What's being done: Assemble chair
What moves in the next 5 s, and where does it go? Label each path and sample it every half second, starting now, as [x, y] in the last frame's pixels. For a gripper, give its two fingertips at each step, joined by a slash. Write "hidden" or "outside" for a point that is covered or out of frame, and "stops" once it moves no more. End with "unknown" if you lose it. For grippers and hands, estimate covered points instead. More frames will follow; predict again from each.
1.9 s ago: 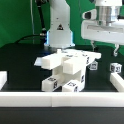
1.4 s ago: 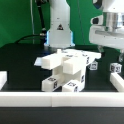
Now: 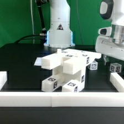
white cube nut with tags: [116, 68] [116, 68] [116, 68] [114, 64] [113, 61] [111, 57] [107, 52] [103, 47] [100, 42] [89, 43] [77, 43]
white chair assembly: [69, 68] [69, 68] [69, 68] [69, 68] [69, 68] [68, 68] [67, 68] [66, 68] stops
gripper: [109, 67]/[123, 72] [109, 67]/[123, 72] [110, 67]/[122, 71] [113, 68]/[118, 70] [110, 67]/[117, 69] [109, 55]/[115, 57] [105, 51]/[112, 52] [99, 47]/[107, 48] [96, 44]/[104, 45] [83, 44]/[91, 45] [74, 44]/[83, 45]

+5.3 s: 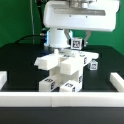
white cube nut with tags: [77, 43] [76, 44] [76, 45] [77, 43] [77, 45] [77, 47] [77, 47] [77, 48] [77, 48] [77, 50] [76, 50]
gripper: [72, 45]/[81, 46] [72, 45]/[81, 46] [71, 45]/[81, 46] [73, 45]/[82, 45] [73, 46]/[82, 47] [72, 49]/[82, 49] [72, 49]/[82, 49] [73, 49]/[82, 50] [73, 49]/[82, 50] [73, 51]/[83, 52] [71, 51]/[81, 52]

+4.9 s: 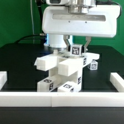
white cube nut with tags: [76, 50] [75, 50] [74, 50] [73, 50] [73, 50] [72, 50] stops
white chair assembly: [65, 69] [64, 69] [64, 69] [63, 69] stops
gripper: [72, 51]/[81, 52] [72, 51]/[81, 52] [70, 51]/[79, 52] [69, 51]/[78, 52] [69, 51]/[78, 52] [67, 51]/[77, 52] [67, 51]/[77, 52] [67, 51]/[77, 52] [68, 51]/[76, 52] [69, 51]/[76, 53] [71, 51]/[75, 53]

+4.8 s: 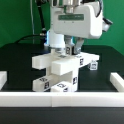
white cube nut with tags: [71, 50] [72, 50] [72, 51] [71, 51] [71, 51] [71, 51] [71, 51] [71, 50] [71, 50] [70, 51] [68, 51]
gripper: [70, 51]/[75, 53] [72, 51]/[74, 53] [72, 51]/[74, 53] [70, 50]/[80, 55] [66, 51]/[83, 54] [62, 51]/[84, 53] [60, 51]/[83, 53] [64, 51]/[78, 52] [66, 51]/[76, 52] [66, 52]/[74, 53] [66, 52]/[73, 54]

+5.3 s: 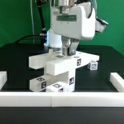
white cube nut with tags: [68, 51] [68, 51] [67, 51] [67, 51] [67, 51] [67, 51] [67, 51] [67, 51] [66, 51] stops
gripper: [67, 52]/[71, 54] [68, 52]/[69, 54] [68, 52]/[70, 55] [65, 51]/[77, 55] [61, 52]/[80, 54] [59, 52]/[81, 54] [56, 52]/[79, 53] [61, 52]/[72, 53] [62, 52]/[71, 53] [64, 52]/[72, 54] [63, 53]/[69, 54]

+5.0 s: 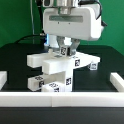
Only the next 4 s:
gripper: [63, 53]/[69, 54] [63, 53]/[66, 54] [65, 53]/[65, 54] [68, 54]/[63, 55] [69, 53]/[63, 56] [67, 52]/[69, 56] [63, 52]/[74, 56] [59, 52]/[76, 56] [56, 53]/[77, 55]

